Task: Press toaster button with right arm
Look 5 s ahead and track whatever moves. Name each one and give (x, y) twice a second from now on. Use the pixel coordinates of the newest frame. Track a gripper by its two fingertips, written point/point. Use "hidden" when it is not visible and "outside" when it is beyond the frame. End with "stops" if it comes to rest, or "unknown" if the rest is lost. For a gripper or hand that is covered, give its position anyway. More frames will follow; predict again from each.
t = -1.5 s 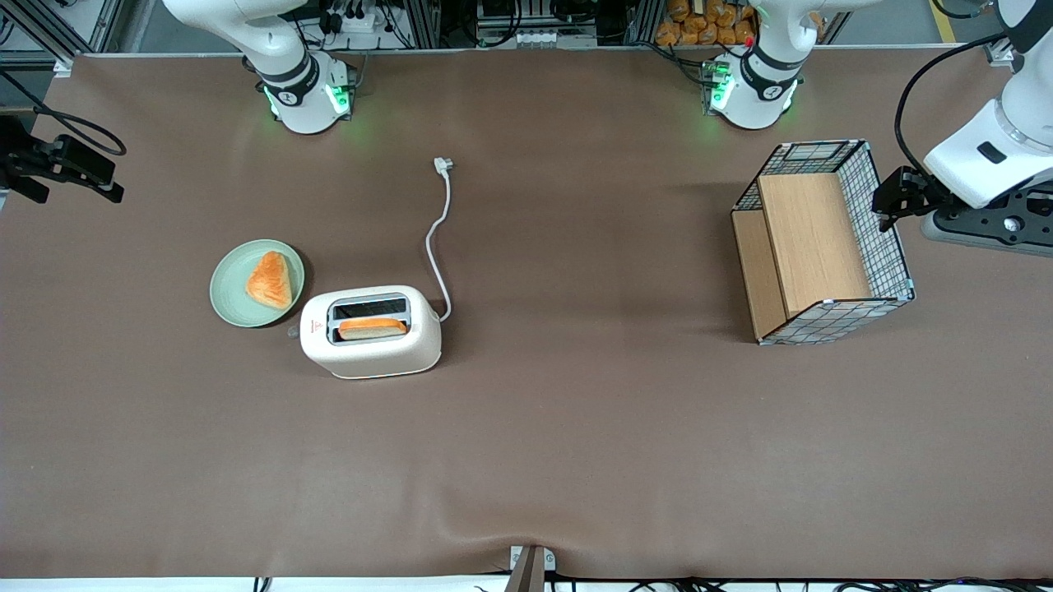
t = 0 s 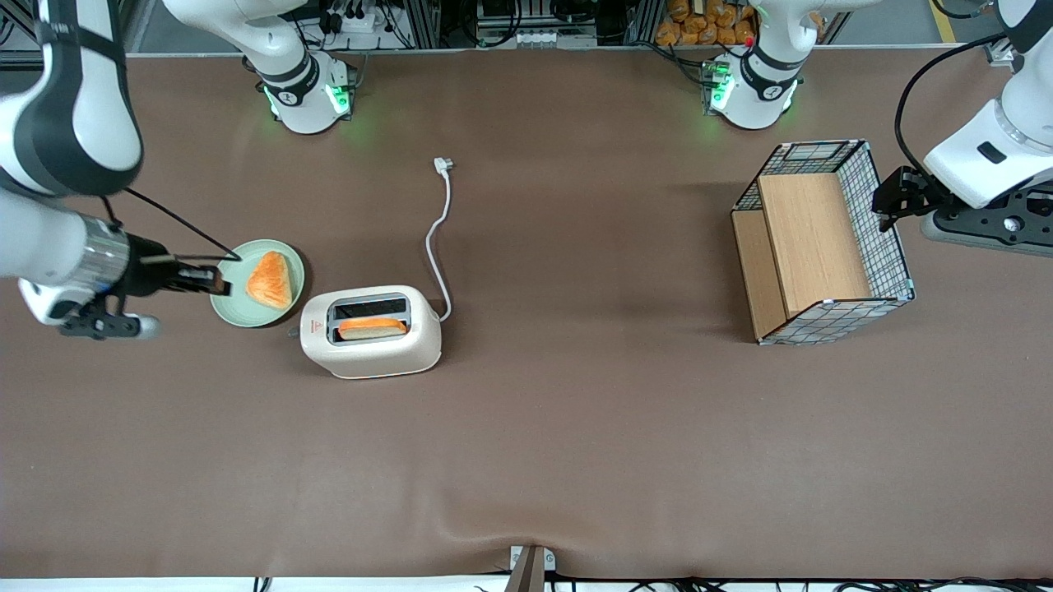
gripper: (224, 289)/(231, 289) (261, 315)/(261, 315) (284, 325)/(284, 325) (284, 330)/(284, 330) (289, 332)/(289, 332) (297, 334)/(297, 334) (300, 335)/(300, 335) (303, 336)/(303, 336) stops

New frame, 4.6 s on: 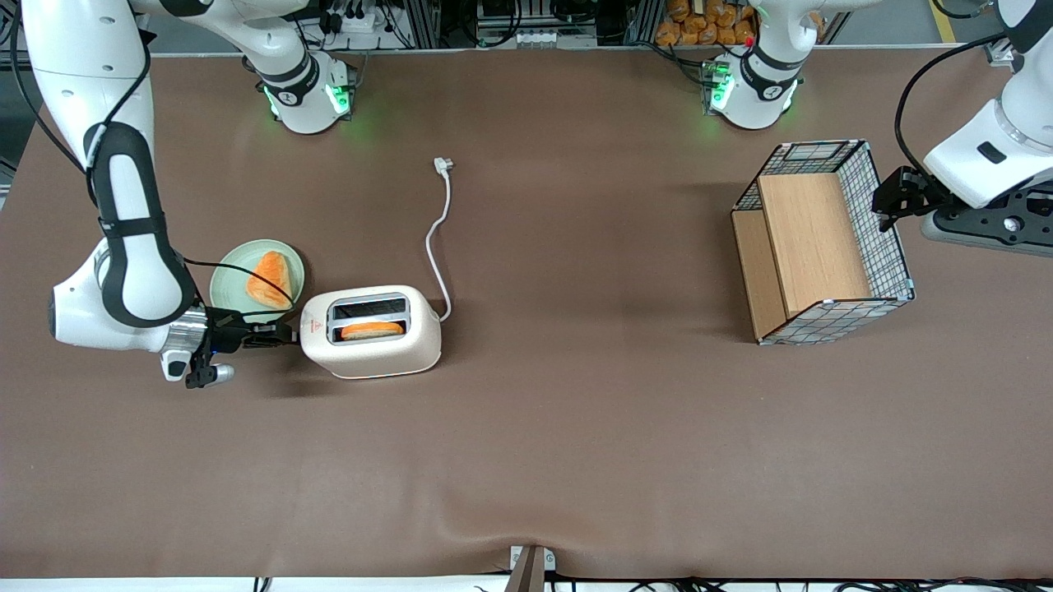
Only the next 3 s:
gripper: (308, 339)/(308, 339) (308, 340)/(308, 340) (302, 341)/(304, 340) (233, 326)/(254, 322) (117, 257)/(176, 250) (40, 201)/(109, 198) (48, 207)/(116, 207)

